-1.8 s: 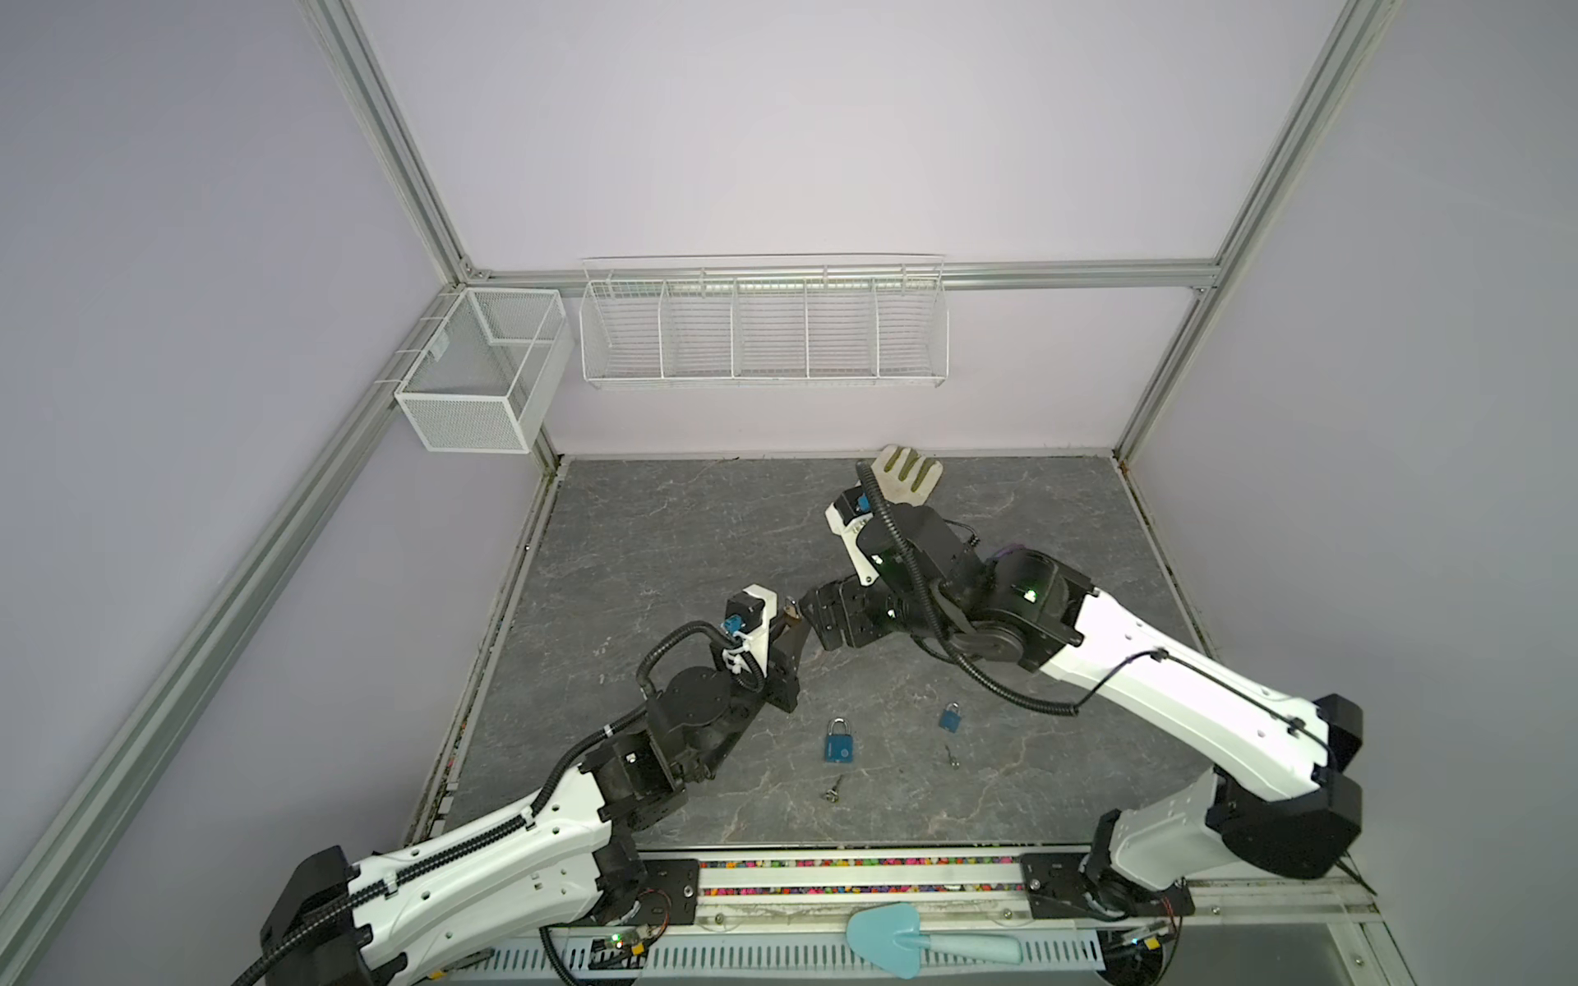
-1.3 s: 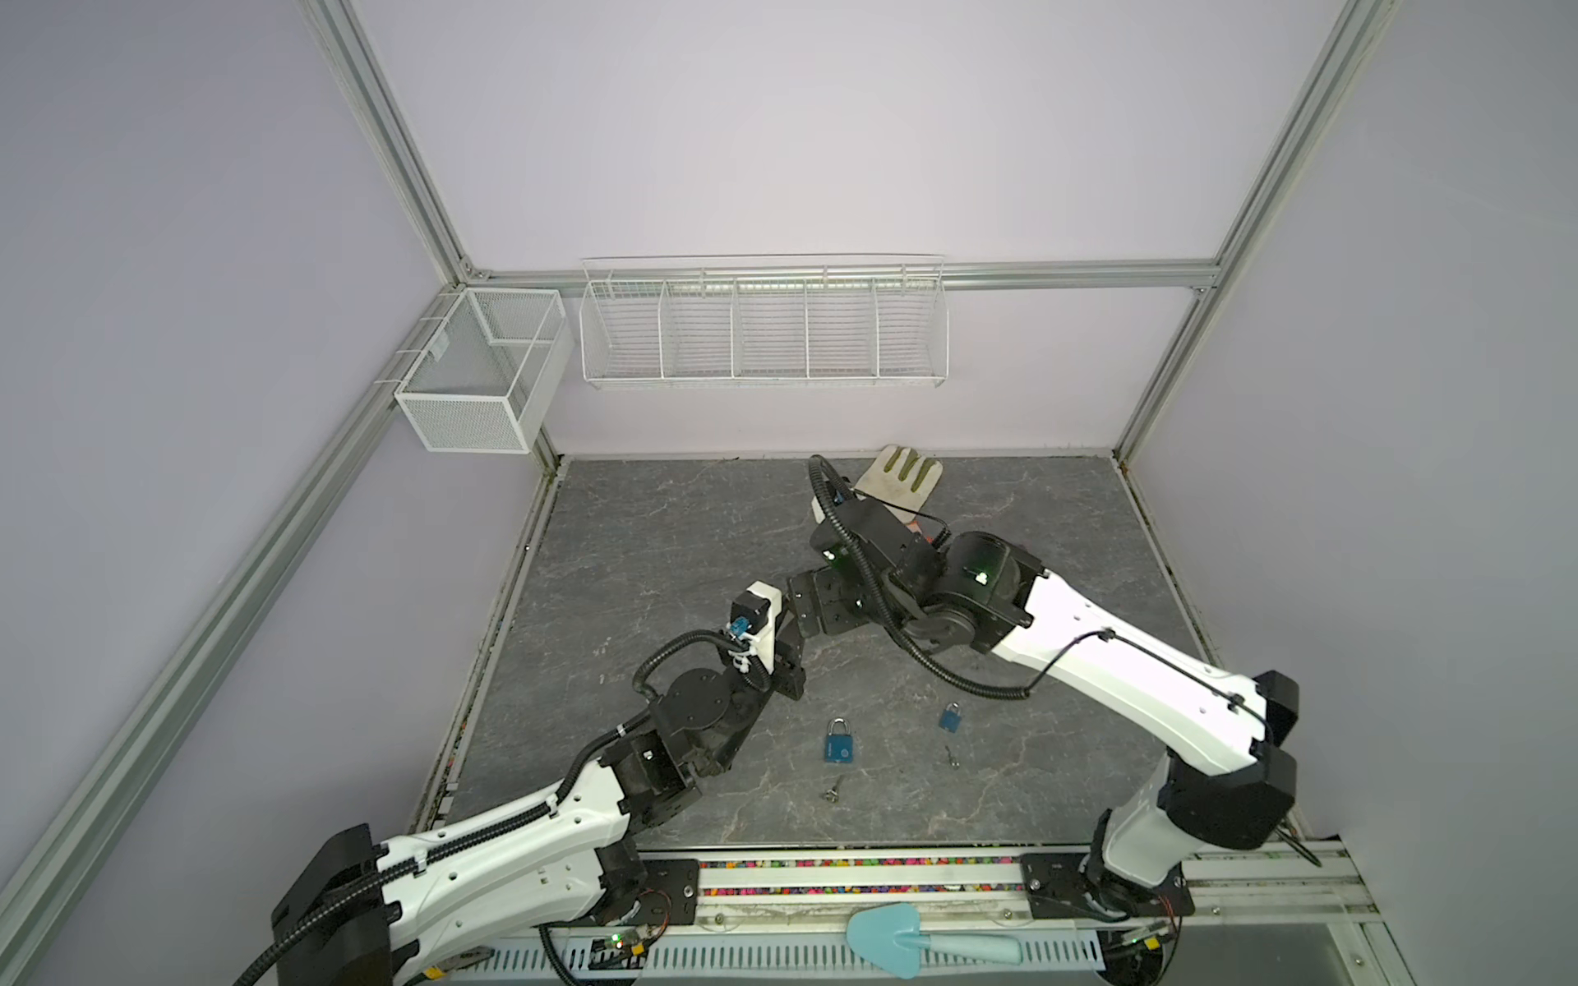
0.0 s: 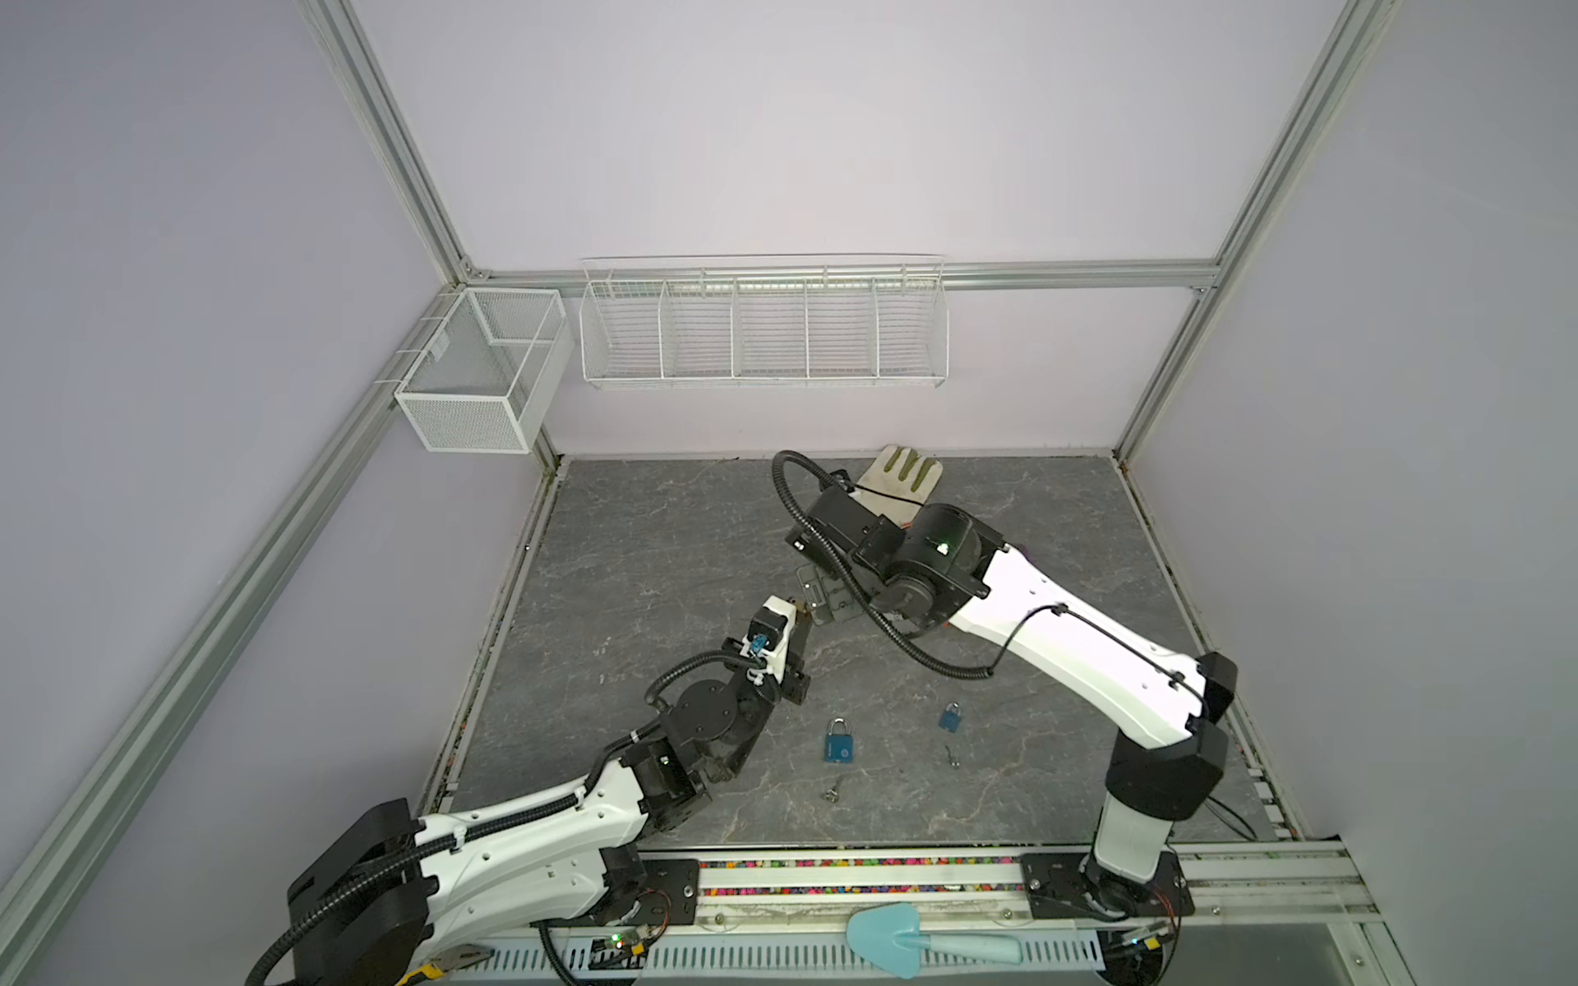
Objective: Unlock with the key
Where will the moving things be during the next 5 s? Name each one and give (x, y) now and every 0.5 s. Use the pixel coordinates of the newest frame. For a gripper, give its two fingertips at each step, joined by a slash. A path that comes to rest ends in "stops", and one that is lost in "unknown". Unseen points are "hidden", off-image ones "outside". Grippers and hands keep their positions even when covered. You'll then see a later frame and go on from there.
robot's left gripper: (795, 601)/(812, 609) (794, 604)/(811, 612) (794, 600)/(811, 608) (794, 601)/(811, 609) (787, 596)/(805, 602) (748, 623)/(764, 623) (754, 626)/(769, 624) (749, 635)/(763, 634) (750, 634)/(764, 634) (745, 635)/(768, 634) (741, 624)/(771, 617)
robot's right gripper: (821, 582)/(891, 556) (834, 593)/(904, 564) (813, 604)/(879, 571) (815, 602)/(879, 568) (822, 607)/(885, 573) (876, 634)/(935, 616) (874, 641)/(930, 634) (872, 637)/(927, 635) (870, 638)/(925, 637) (873, 640)/(928, 639) (855, 678)/(913, 665)

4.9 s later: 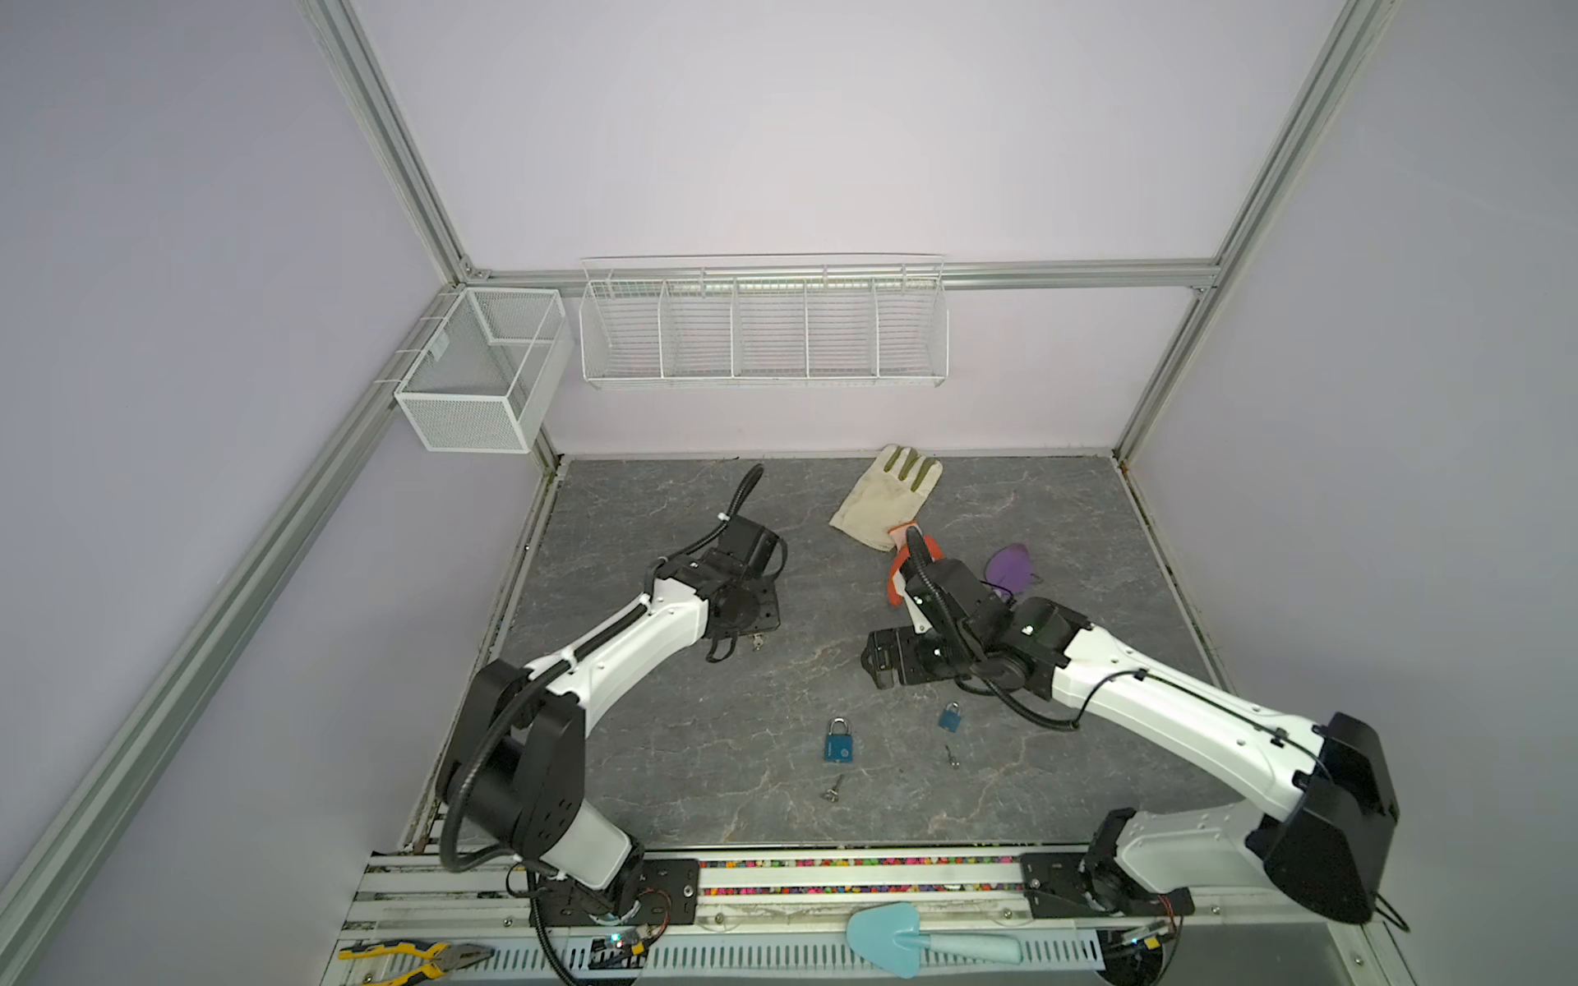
robot's left gripper: (740, 620)/(770, 615) (737, 652)/(766, 644) (712, 666)/(739, 656) (706, 675)/(733, 664) (705, 676)/(733, 664) (702, 674)/(730, 662) (702, 674)/(729, 662) (703, 672)/(730, 659) (719, 658)/(742, 640) (767, 648)/(786, 629) (807, 637)/(825, 623)
robot's right gripper: (864, 662)/(921, 653) (833, 750)/(896, 730) (815, 788)/(869, 775) (813, 800)/(842, 785) (819, 804)/(839, 790) (824, 801)/(836, 792) (826, 798)/(831, 794) (826, 786)/(828, 784) (824, 726)/(825, 724) (823, 672)/(824, 669) (821, 678)/(821, 675)

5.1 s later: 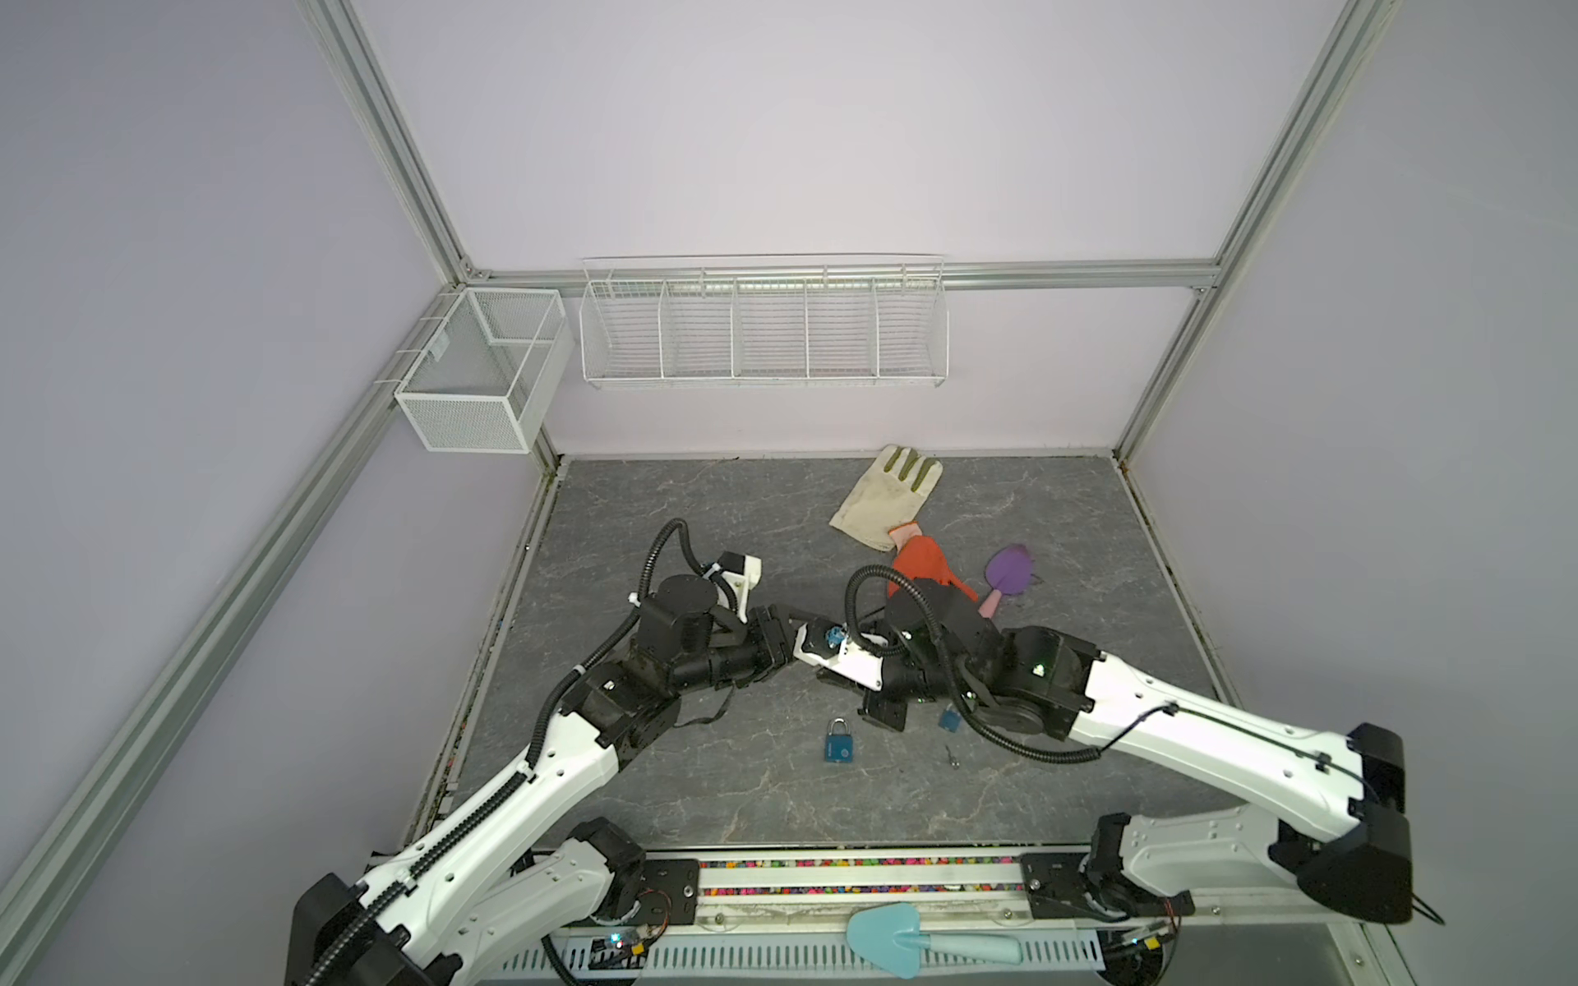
silver key: hidden hidden hidden hidden (814, 606) (812, 571) (819, 556) (828, 549) stops
robot's left gripper: (811, 638)/(829, 624) (824, 641)/(837, 633) (833, 646)/(837, 644) (832, 643)/(834, 642) (822, 595)/(824, 594) (808, 531)/(810, 531) (819, 514)/(822, 514) (829, 510)/(831, 510) stops
robot's right gripper: (821, 679)/(821, 676) (822, 673)/(822, 670) (820, 674)/(821, 671) (819, 671)/(820, 669) (827, 682)/(833, 647) (841, 642)/(863, 617) (836, 620)/(848, 617) (838, 589)/(844, 586) (837, 558)/(842, 554) (830, 552)/(832, 549) (829, 548)/(830, 546)

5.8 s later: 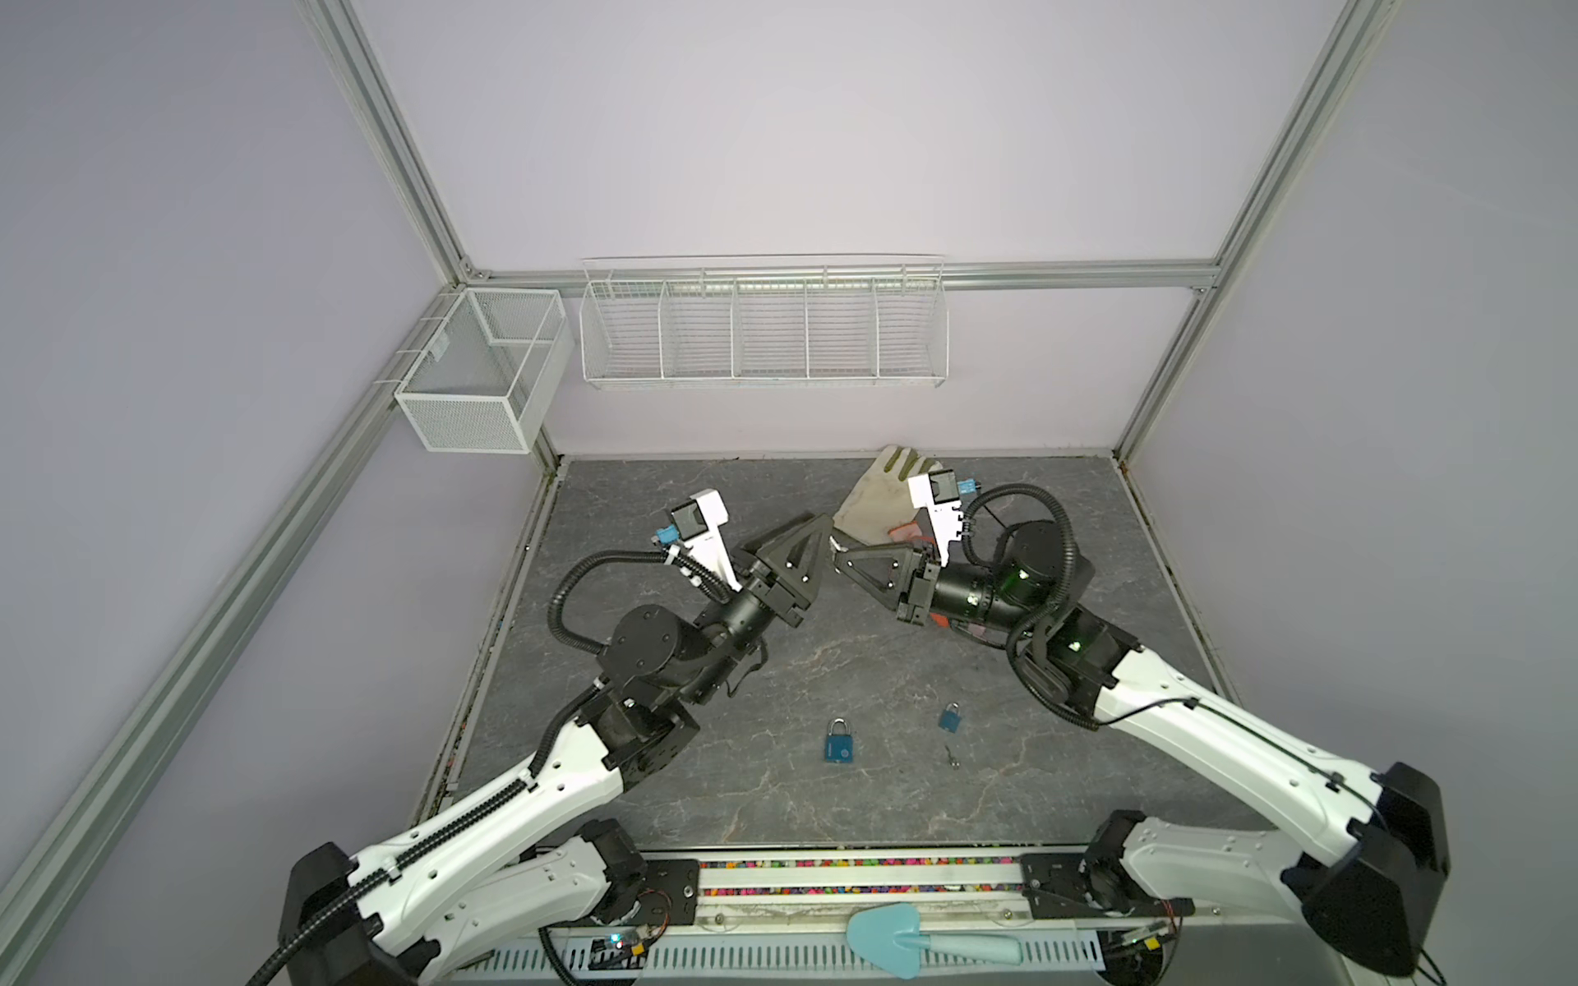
silver key: (836, 545) (860, 572) (898, 660) (930, 710) (933, 710) (937, 710) (941, 711) (942, 712) (942, 711) (924, 702) (899, 684)
robot's left gripper: (812, 514)/(828, 519) (780, 538)/(804, 538) (813, 660)/(848, 659) (823, 740)/(862, 742) (828, 750)/(867, 750) (814, 746)/(850, 744) (821, 751)/(853, 749) (822, 745)/(851, 744) (822, 743)/(847, 742) (818, 678)/(843, 670) (813, 633)/(833, 618)
robot's right gripper: (835, 559)/(835, 558) (865, 589)/(866, 588) (908, 679)/(910, 679) (937, 725)/(938, 724) (942, 722)/(944, 722) (945, 719)/(946, 719) (946, 720)/(948, 720) (946, 721)/(948, 721) (947, 721)/(948, 721) (939, 717)/(941, 717) (906, 702)/(908, 701)

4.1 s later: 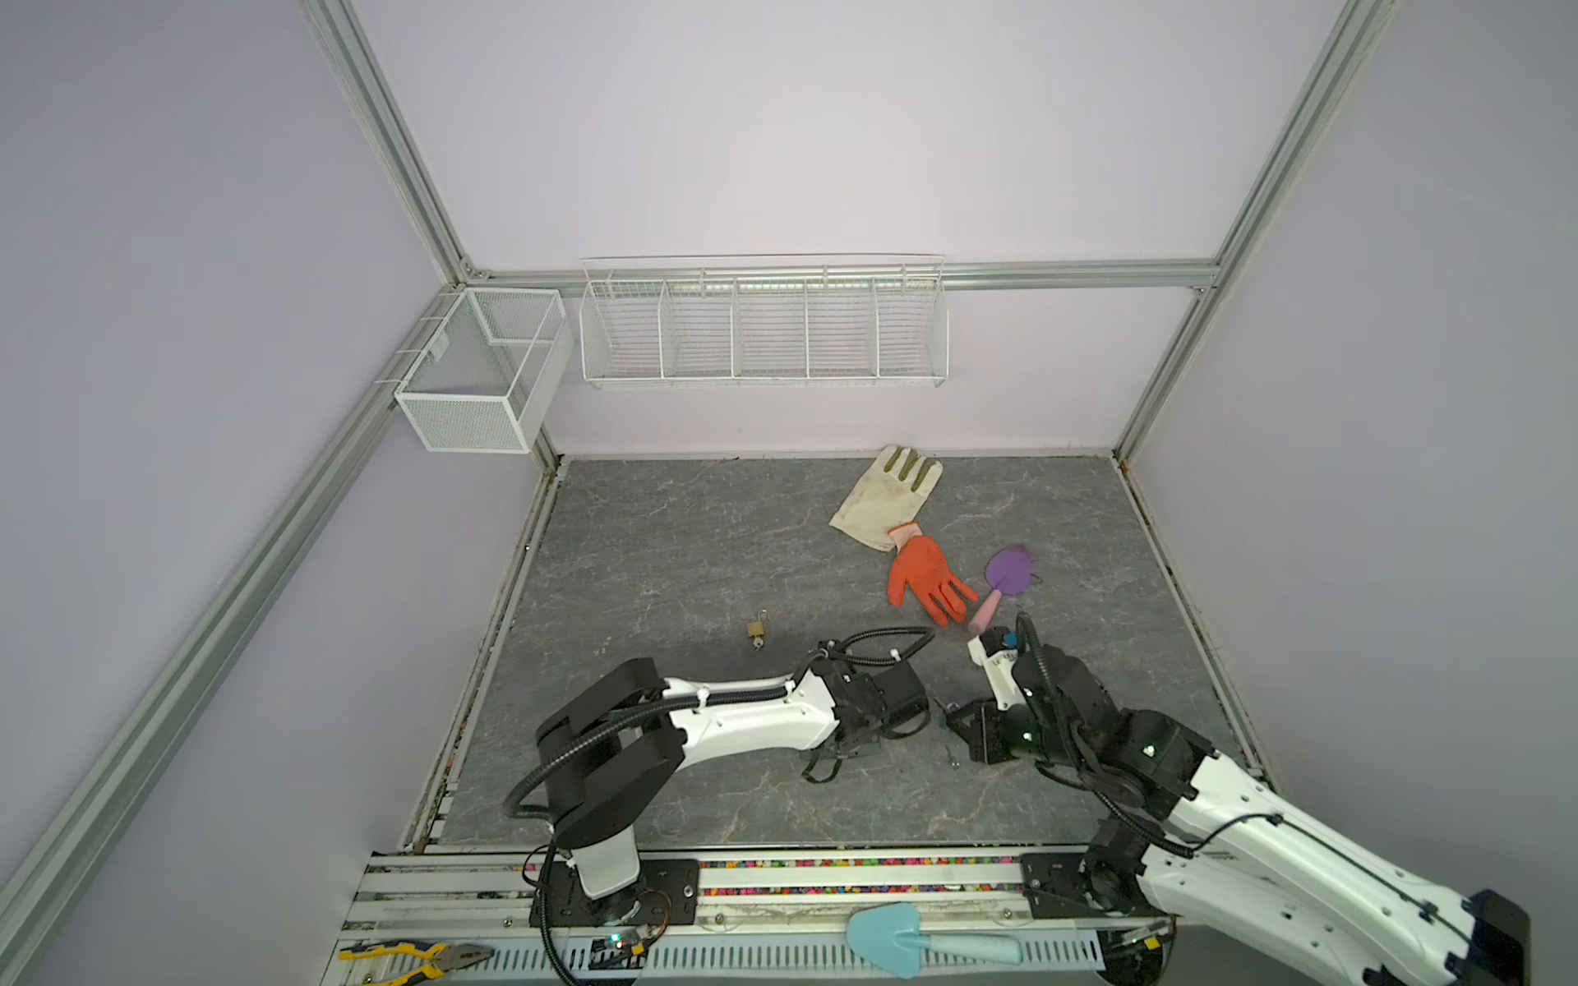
silver key: (942, 710) (918, 699) (892, 676) (867, 652) (848, 643) (853, 648) (848, 641) (845, 638) stops
robot's left gripper: (822, 736)/(847, 734) (816, 663)/(840, 653) (816, 630)/(833, 614) (823, 628)/(836, 609) (823, 629)/(836, 610) (820, 627)/(833, 608) stops
robot's right gripper: (948, 721)/(950, 721) (930, 712)/(931, 711) (899, 696)/(901, 695) (869, 667)/(871, 666) (854, 657)/(856, 656) (858, 660)/(860, 659) (854, 651)/(855, 650) (853, 648)/(855, 647) stops

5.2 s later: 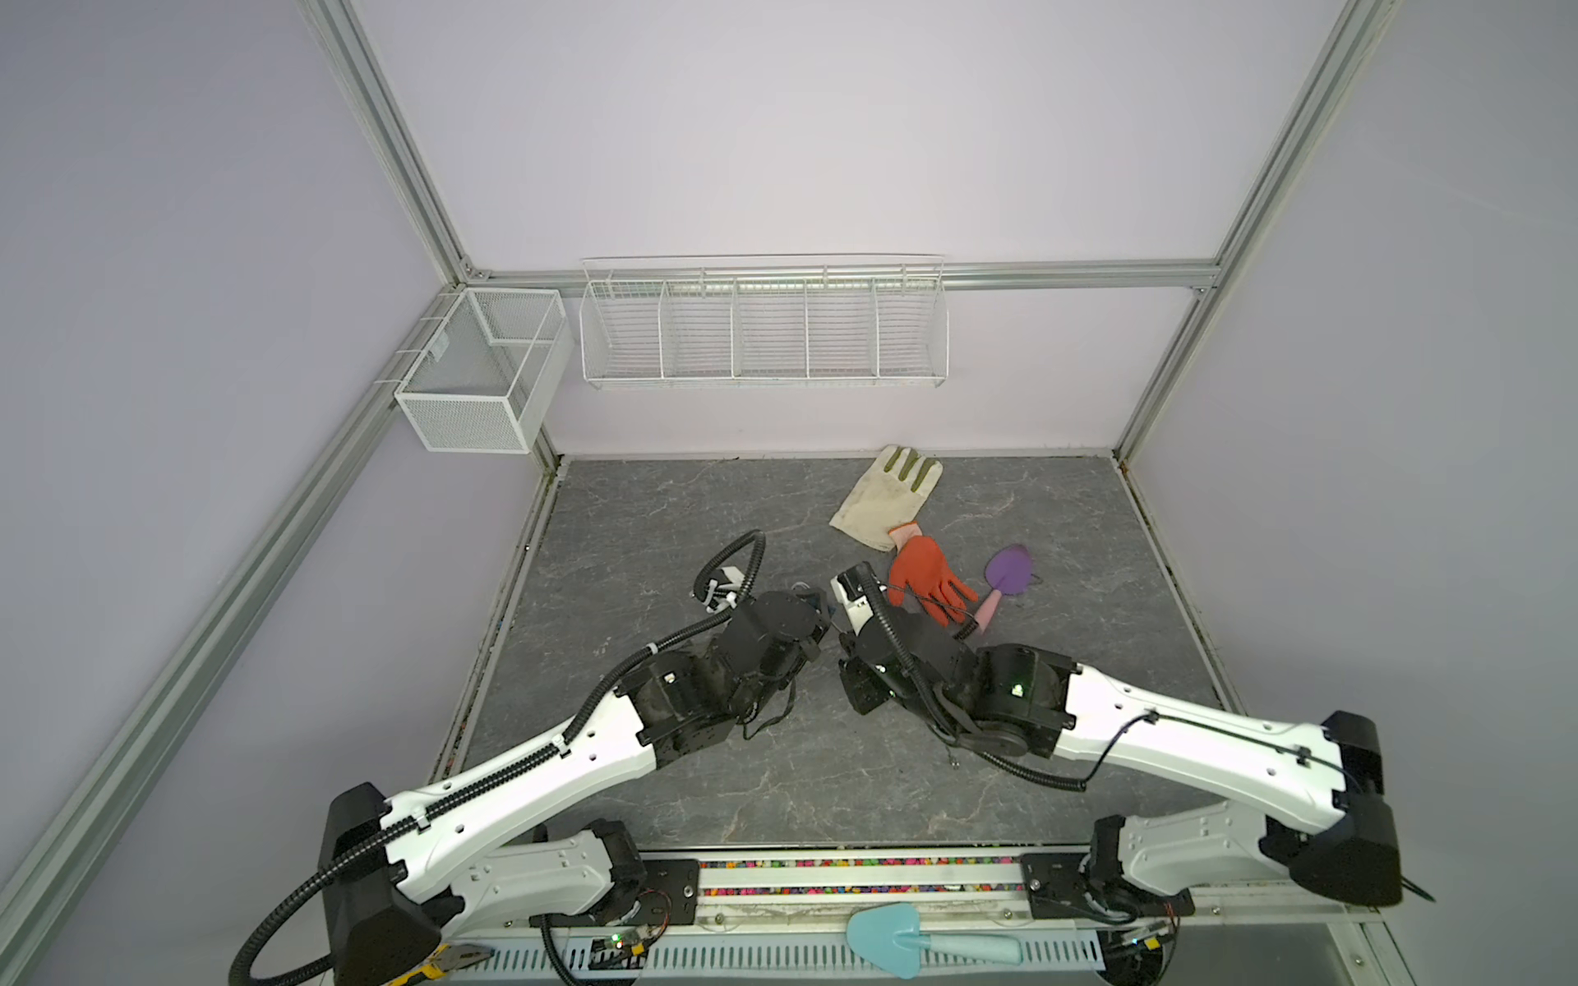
large blue padlock: (814, 604) (802, 603) (795, 600) (791, 599) (789, 599) (791, 601) (792, 599) (786, 597) (779, 596) stops
silver key: (836, 634) (821, 633) (816, 628) (812, 627) (809, 628) (811, 629) (809, 626) (802, 622) (791, 628) stops
robot's left gripper: (810, 617)/(823, 598) (798, 617)/(810, 597) (789, 619)/(802, 599) (787, 614)/(799, 594) (781, 616)/(794, 596) (783, 616)/(796, 596) (784, 617)/(796, 596) (780, 612)/(791, 591) (774, 613)/(785, 591) stops
robot's right gripper: (842, 638)/(844, 637) (825, 639)/(827, 638) (816, 642)/(818, 640) (818, 635)/(820, 634) (812, 640)/(813, 639) (815, 637)/(817, 636) (814, 637)/(816, 637) (809, 629)/(810, 629) (793, 637)/(795, 636) stops

